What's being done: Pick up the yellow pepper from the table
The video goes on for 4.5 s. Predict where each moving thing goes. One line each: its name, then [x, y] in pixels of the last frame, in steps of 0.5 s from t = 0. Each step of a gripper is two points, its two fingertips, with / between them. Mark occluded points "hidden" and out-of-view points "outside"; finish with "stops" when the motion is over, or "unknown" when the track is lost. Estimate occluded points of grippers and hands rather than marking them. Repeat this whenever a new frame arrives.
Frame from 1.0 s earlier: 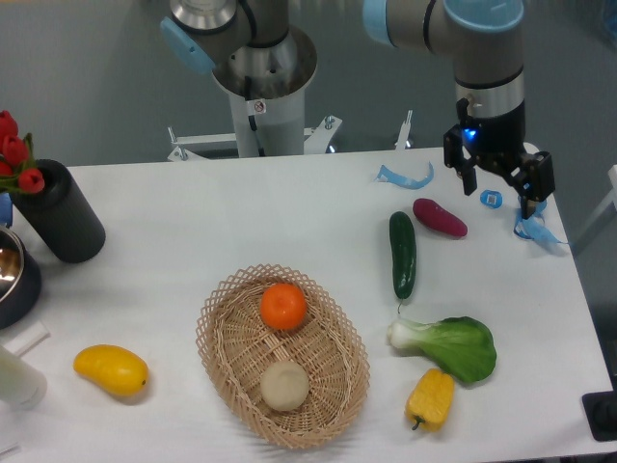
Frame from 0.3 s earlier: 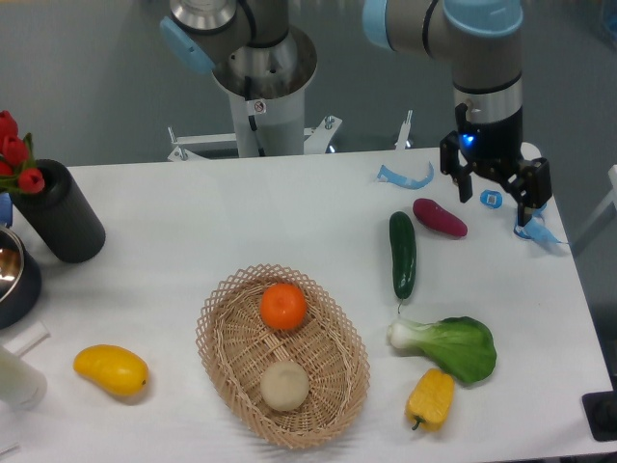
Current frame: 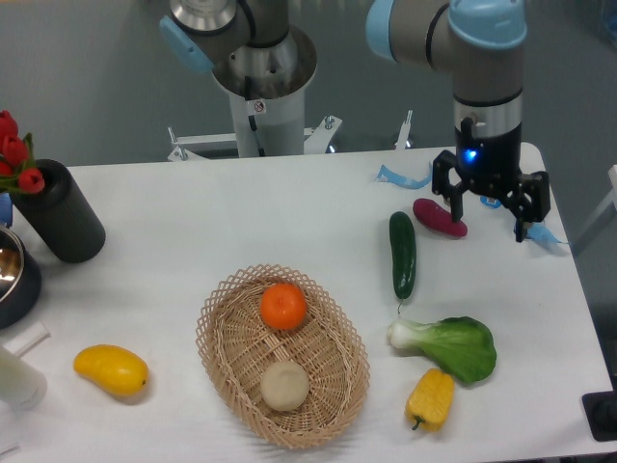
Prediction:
yellow pepper: [430, 399] [430, 399] [430, 399] [430, 399] [430, 399] [430, 399] [427, 399] [423, 372] [420, 312] [417, 264]
gripper: [519, 237]/[459, 219] [508, 297]/[445, 279] [488, 359]/[429, 338] [473, 381]/[419, 358] [463, 396]/[410, 372] [456, 402]/[403, 377] [445, 404]/[407, 385] [451, 400]/[425, 389] [460, 344]/[432, 331] [434, 251]/[411, 236]

